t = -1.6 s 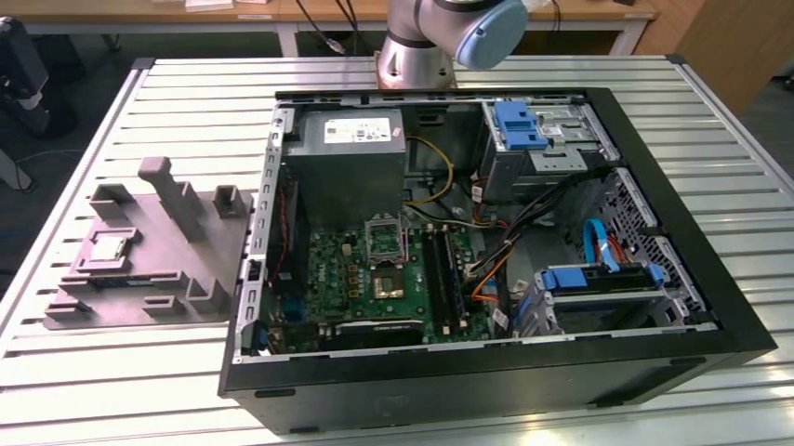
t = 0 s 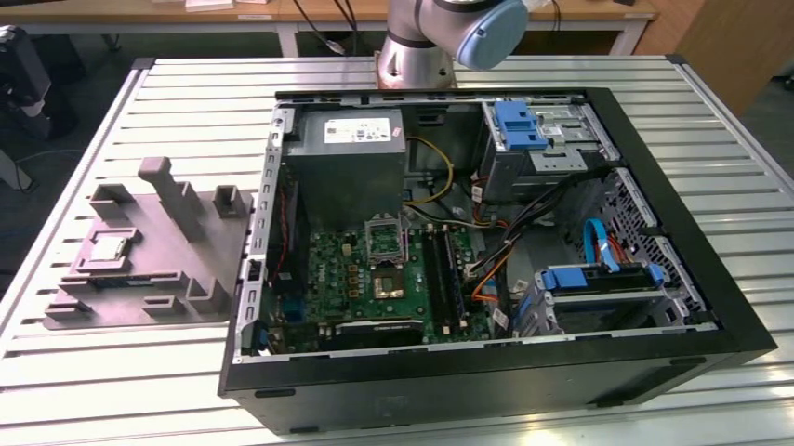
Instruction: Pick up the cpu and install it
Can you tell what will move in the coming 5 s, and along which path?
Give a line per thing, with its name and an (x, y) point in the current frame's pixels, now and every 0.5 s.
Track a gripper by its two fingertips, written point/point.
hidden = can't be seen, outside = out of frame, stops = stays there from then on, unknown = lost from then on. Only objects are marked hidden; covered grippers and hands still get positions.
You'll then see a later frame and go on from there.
gripper: (48, 146)/outside (49, 146)/outside (49, 146)/outside (49, 147)/outside (50, 147)/outside (50, 147)/outside (52, 149)/outside (54, 152)/outside (57, 155)/outside (60, 159)/(2, 166) (63, 162)/(5, 169)

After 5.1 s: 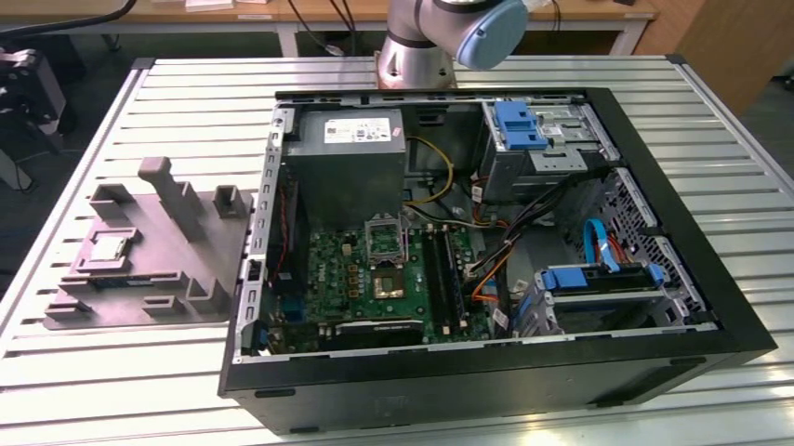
gripper: (63, 162)/(6, 169) (66, 166)/(10, 173) (70, 170)/(14, 177) (74, 174)/(18, 181) (76, 177)/(21, 185) (79, 182)/(24, 189) (80, 184)/(26, 191) (81, 184)/(27, 192) (82, 186)/(29, 193) stops

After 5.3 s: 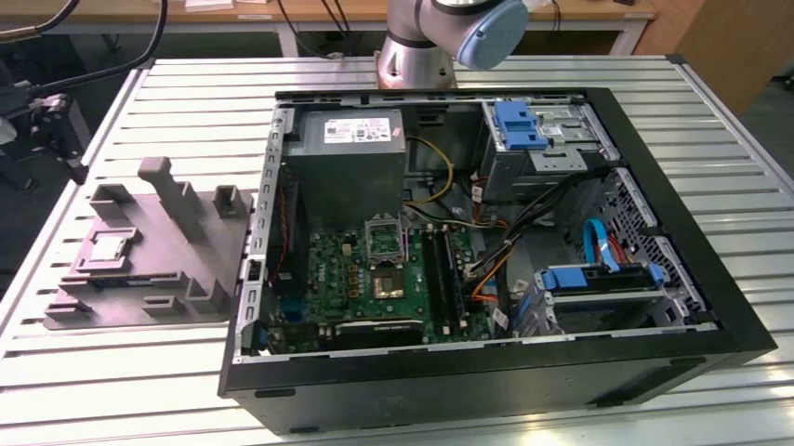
gripper: (88, 192)/(35, 199) (91, 195)/(39, 202) (94, 199)/(43, 206) (97, 202)/(45, 209) (99, 204)/(48, 211) (100, 206)/(49, 212) stops

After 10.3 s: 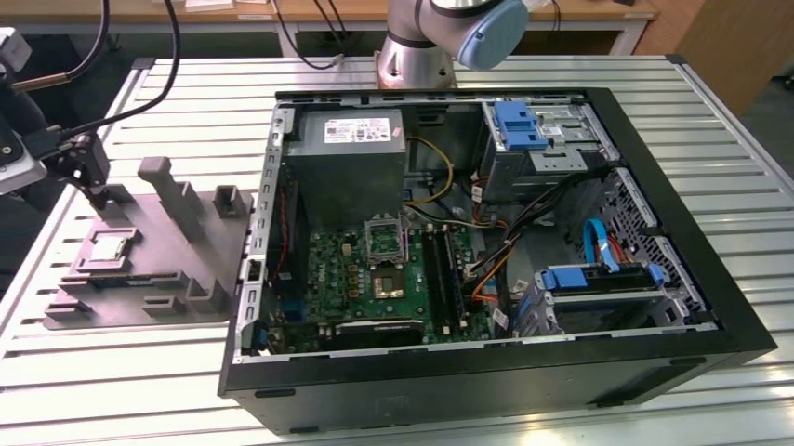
gripper: (108, 215)/(59, 221) (109, 217)/(61, 222) (113, 222)/(65, 227) (117, 227)/(71, 231) (119, 228)/(73, 232) (119, 229)/(73, 233) (119, 229)/(73, 233) (119, 233)/(73, 237) stops

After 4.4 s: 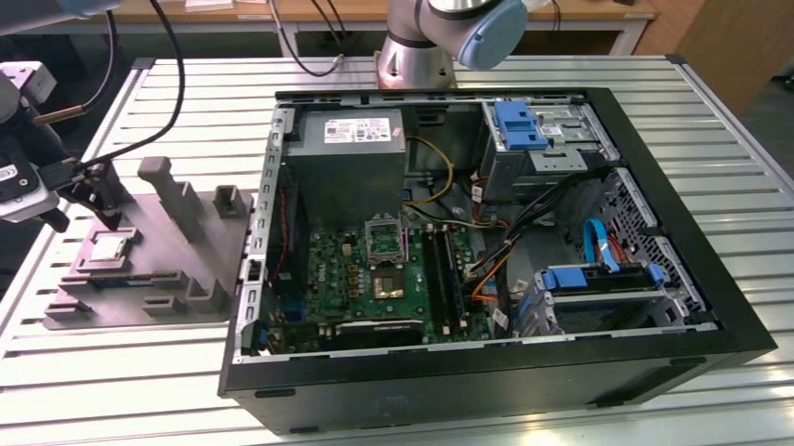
gripper: (121, 235)/(76, 239) (121, 236)/(76, 239) (122, 236)/(77, 240) (123, 238)/(78, 241) (125, 239)/(80, 243) (125, 239)/(80, 243) (126, 240)/(81, 244) (128, 243)/(84, 247) (130, 249)/(86, 252) (132, 252)/(89, 256) (134, 254)/(91, 258)

